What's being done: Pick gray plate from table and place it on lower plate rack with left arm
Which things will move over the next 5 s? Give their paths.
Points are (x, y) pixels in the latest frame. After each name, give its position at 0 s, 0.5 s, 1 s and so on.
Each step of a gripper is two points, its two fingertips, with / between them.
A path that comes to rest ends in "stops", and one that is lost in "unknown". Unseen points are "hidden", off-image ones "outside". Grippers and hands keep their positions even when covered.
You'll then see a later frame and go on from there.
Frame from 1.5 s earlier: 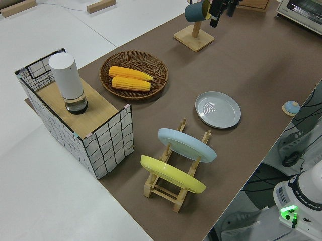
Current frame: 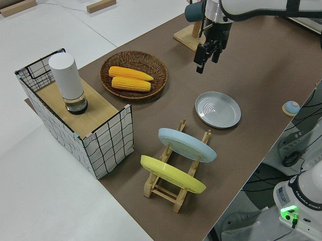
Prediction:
gray plate: (218, 110) (218, 110) (218, 110) (218, 110) (214, 106) (210, 101) (205, 98) (201, 105) (200, 113) (199, 118) (198, 122)
robot's left gripper: (208, 76)/(194, 86) (208, 99)/(194, 110) (208, 109)/(195, 120) (204, 117)/(199, 121) (200, 116)/(199, 116) (198, 96)/(198, 96) (197, 97)/(197, 97) (197, 97)/(197, 97) (199, 104)/(199, 104) (199, 107)/(199, 107) (199, 106)/(198, 102)

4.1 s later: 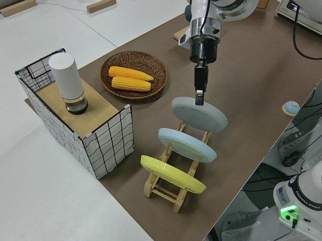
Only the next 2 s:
gray plate: (200, 114) (199, 119) (198, 123) stops
robot's left gripper: (199, 105)/(199, 105) (199, 107)/(199, 107) (198, 105)/(198, 101) (198, 85)/(197, 84) (212, 47)/(208, 52)

